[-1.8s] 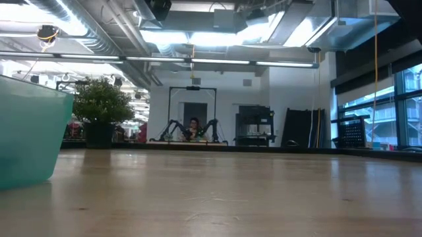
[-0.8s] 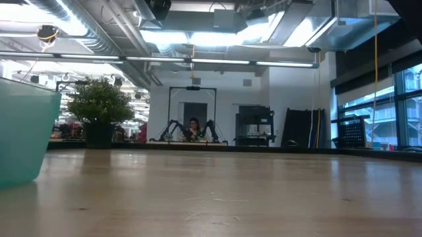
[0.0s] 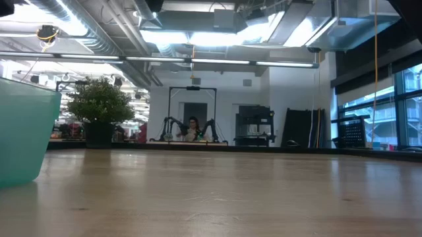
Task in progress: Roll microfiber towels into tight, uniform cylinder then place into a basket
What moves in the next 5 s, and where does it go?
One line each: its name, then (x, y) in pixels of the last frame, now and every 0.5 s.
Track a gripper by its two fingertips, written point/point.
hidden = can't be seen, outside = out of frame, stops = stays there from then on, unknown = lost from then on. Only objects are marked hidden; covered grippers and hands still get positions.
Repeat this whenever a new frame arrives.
robot's left gripper: outside outside (97, 4)/(95, 1) outside outside (110, 15)/(110, 15) (114, 40)/(114, 40) (114, 56)/(114, 56) (114, 57)/(114, 56) (110, 53)/(110, 53) (111, 54)/(109, 52)
robot's right gripper: outside outside outside outside outside (284, 5)/(284, 5) (298, 29)/(298, 30) (314, 43)/(314, 43) (314, 59)/(314, 60) (316, 66)/(315, 67) (316, 66)/(315, 67)

